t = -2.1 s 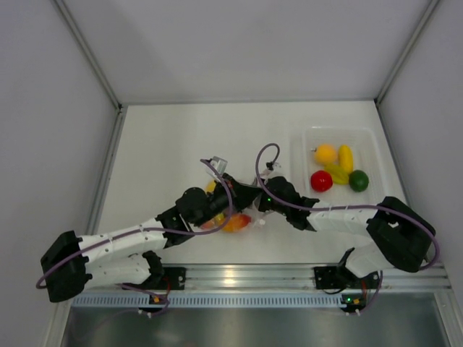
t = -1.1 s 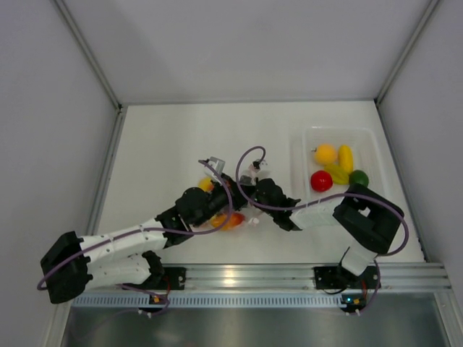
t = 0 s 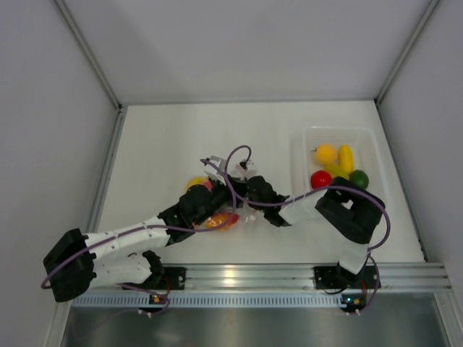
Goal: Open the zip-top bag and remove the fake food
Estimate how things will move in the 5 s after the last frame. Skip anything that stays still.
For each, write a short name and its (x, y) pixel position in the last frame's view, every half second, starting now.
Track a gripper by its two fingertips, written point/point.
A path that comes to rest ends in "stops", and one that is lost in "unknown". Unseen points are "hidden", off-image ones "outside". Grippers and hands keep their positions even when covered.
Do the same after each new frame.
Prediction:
clear zip-top bag: (221, 202) (218, 205) (216, 208) (220, 208) (227, 209) (225, 216) (224, 219) (223, 219) (225, 219) (228, 217) (230, 215)
orange-red mango: (224, 220) (223, 226) (222, 230) (227, 227) (236, 226) (237, 235) (238, 238) (239, 237) (240, 238) (241, 235) (244, 230)
dark purple plum: hidden hidden hidden hidden (228, 215) (233, 221) (233, 224) (232, 225) (235, 224) (238, 216) (245, 204)
yellow banana: (198, 201) (196, 205) (193, 212) (198, 215) (207, 219) (206, 226) (207, 229) (207, 228) (209, 228) (210, 227) (214, 226)
small peach: (195, 221) (192, 226) (189, 235) (194, 236) (203, 235) (204, 244) (207, 249) (209, 248) (211, 248) (211, 246) (214, 244)
pinkish-red apple: (208, 191) (205, 194) (203, 198) hidden (216, 204) (214, 211) (211, 214) (209, 214) (211, 214) (213, 212) (216, 212)
robot's left gripper: (252, 184)/(252, 184) (250, 188)/(250, 188) (250, 189)/(250, 189) (253, 184)/(253, 184) (266, 180)/(266, 180) (261, 191)/(261, 191) (259, 191)/(259, 191) (254, 190)/(254, 190) (256, 191)/(256, 191) (254, 189)/(254, 189) (247, 188)/(247, 188)
robot's right gripper: (213, 198)/(221, 197) (213, 212)/(221, 209) (209, 220)/(217, 216) (219, 203)/(227, 201) (224, 206)/(232, 204) (224, 224)/(233, 217) (225, 226)/(234, 219) (222, 230)/(231, 221) (227, 227)/(237, 219) (228, 215)/(240, 209) (235, 202)/(248, 198)

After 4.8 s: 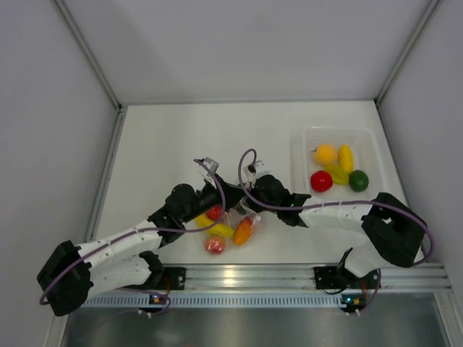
clear zip-top bag: (229, 215) (231, 214) (232, 210) (232, 209) (234, 206) (232, 203) (226, 198) (226, 196) (231, 193) (242, 190) (242, 195)
orange-red mango: (244, 231) (243, 229) (243, 228) (242, 226) (242, 225) (241, 219) (238, 210) (237, 210) (237, 208) (241, 207) (239, 212)
dark purple plum: (243, 207) (250, 197) (246, 190) (247, 181) (266, 174) hidden hidden (352, 202) (352, 202) (352, 202) hidden
yellow banana: (214, 226) (215, 226) (216, 225) (216, 223) (215, 222) (213, 220) (210, 215) (209, 213) (211, 207) (217, 200) (217, 204)
small peach: (215, 244) (213, 244) (213, 243) (215, 241) (216, 241) (217, 239) (221, 236) (219, 236) (218, 231) (216, 223) (211, 222)
pinkish-red apple: (216, 212) (217, 212) (219, 212) (219, 210) (218, 208) (216, 207) (213, 203) (212, 202) (216, 198) (226, 191) (226, 194)
robot's left gripper: (248, 189)/(248, 189) (244, 185)/(244, 185) (237, 186)/(237, 186) (237, 183)/(237, 183) (233, 181)/(233, 181) (235, 178)/(235, 178) (233, 169)/(233, 169) (238, 169)/(238, 169) (249, 147)/(249, 147) (267, 161)/(267, 161) (263, 182)/(263, 182)
robot's right gripper: (234, 204)/(246, 200) (238, 199)/(251, 195) (239, 192)/(252, 189) (241, 184)/(254, 180) (260, 177)/(274, 173) (327, 157)/(343, 162) (331, 182)/(348, 187) (332, 187)/(358, 195) (314, 166)/(335, 172) (302, 161)/(312, 165) (281, 170)/(284, 170)

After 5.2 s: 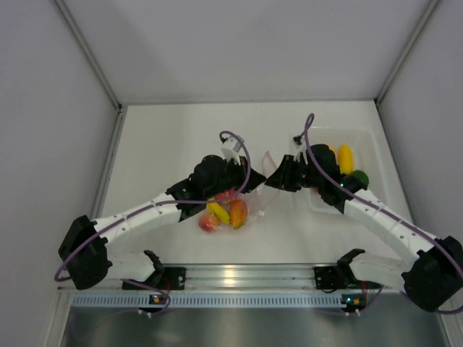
clear zip-top bag: (242, 198) (239, 201) (236, 202) (233, 202) stops
orange-red mango: (238, 214) (236, 217) (235, 218) (235, 219) (235, 219) (233, 221) (231, 220) stops
robot's left gripper: (265, 178)/(265, 178) (262, 187)/(262, 187) (262, 189)/(262, 189) (253, 190)/(253, 190) (254, 191)/(254, 191) (252, 191)/(252, 191) (243, 180)/(243, 180) (244, 181)/(244, 181) (246, 182)/(246, 182) (238, 179)/(238, 179) (241, 181)/(241, 181)
robot's right gripper: (265, 182)/(268, 182) (251, 196)/(253, 196) (244, 196)/(246, 197) (247, 184)/(248, 185) (240, 178)/(240, 178) (237, 188)/(237, 188) (252, 200)/(252, 200) (257, 192)/(257, 192) (241, 195)/(241, 195) (265, 202)/(266, 202) (266, 201)/(266, 201)

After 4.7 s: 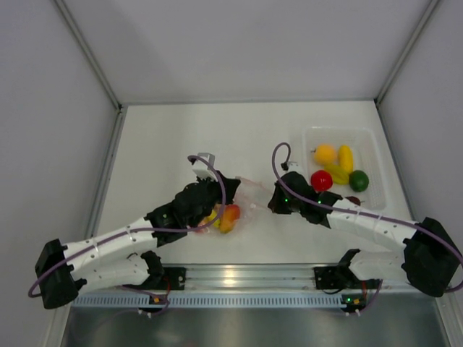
clear zip-top bag: (232, 205) (231, 203) (231, 202) (229, 202) (226, 202) (221, 204) (216, 205) (213, 206) (212, 207) stops
orange-red mango: (229, 219) (229, 218) (229, 218) (229, 219) (227, 219) (221, 220) (214, 221) (213, 224) (215, 226) (219, 226) (223, 227)
yellow banana: (210, 207) (208, 205) (208, 205) (208, 205) (207, 205) (202, 205) (199, 205) (197, 207) (197, 209) (197, 210) (200, 214)
robot's left gripper: (238, 179)/(238, 179) (243, 182)/(243, 182) (244, 183)/(244, 183) (245, 184)/(245, 184) (241, 182)/(241, 182) (243, 183)/(243, 183) (240, 185)/(240, 185) (234, 184)/(234, 184) (225, 187)/(225, 187) (226, 187)/(226, 187) (231, 187)/(231, 187)
robot's right gripper: (270, 204)/(270, 204) (259, 188)/(259, 188) (243, 186)/(243, 186) (234, 191)/(234, 191) (229, 196)/(229, 196) (229, 210)/(230, 210) (220, 220)/(231, 221) (211, 216)/(229, 218) (211, 220)/(228, 220) (216, 218)/(228, 219) (218, 218)/(231, 218)

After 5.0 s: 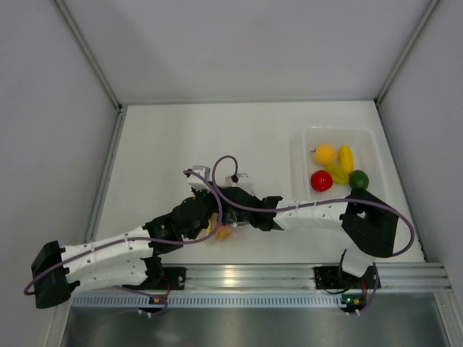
clear zip-top bag: (214, 210) (218, 212) (223, 212) (224, 210) (224, 209) (226, 208) (229, 208) (230, 208) (231, 208) (232, 207) (237, 205)
orange-red mango: (223, 227) (229, 228) (235, 217) (240, 209) (247, 203) (248, 197) (265, 179) (334, 155) (332, 178) (330, 199) (330, 199)
yellow banana: (200, 214) (205, 217) (213, 219) (212, 218) (213, 217) stops
robot's left gripper: (231, 187)/(231, 187) (232, 189)/(232, 189) (235, 190)/(235, 190) (235, 183)/(235, 183) (235, 182)/(235, 182) (233, 184)/(233, 184) (236, 187)/(236, 187) (238, 186)/(238, 186) (241, 185)/(241, 185) (244, 186)/(244, 186) (258, 178)/(258, 178)
robot's right gripper: (218, 218)/(231, 218) (226, 217)/(239, 217) (234, 204)/(247, 204) (236, 196)/(250, 194) (242, 192)/(256, 188) (241, 187)/(255, 183) (255, 159)/(270, 156) (342, 152)/(357, 157) (341, 187)/(354, 194) (336, 179)/(361, 191) (296, 167)/(304, 170)

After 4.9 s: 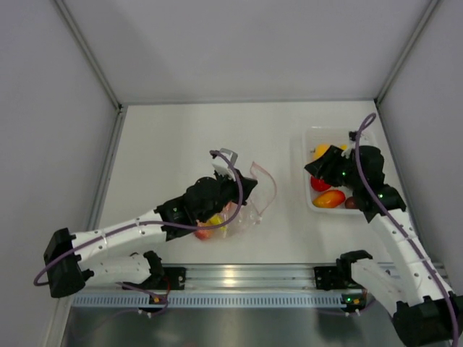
yellow banana: (213, 213) (221, 215) (222, 215) (220, 215) (218, 213) (216, 211) (214, 211) (218, 217) (221, 218) (220, 216) (217, 214)
pinkish-red apple: (225, 206) (232, 204) (234, 205) (231, 206) hidden hidden hidden (233, 206) (235, 206) (233, 205) (230, 205)
robot's left gripper: (256, 181)/(256, 181) (267, 178)/(267, 178) (263, 183)/(263, 183) (255, 186)/(255, 186) (261, 186)/(261, 186) (258, 187)/(258, 187) (252, 182)/(252, 182) (248, 184)/(248, 184) (254, 185)/(254, 185) (250, 182)/(250, 182) (247, 184)/(247, 184)
robot's right gripper: (306, 166)/(315, 170) (269, 170)/(273, 171) (254, 193)/(257, 193) (242, 199)/(245, 200) (248, 191)/(249, 192) (248, 188)/(249, 188) (257, 197)/(257, 197) (266, 197)/(266, 197) (255, 191)/(255, 191) (240, 197)/(240, 197) (235, 198)/(236, 198)

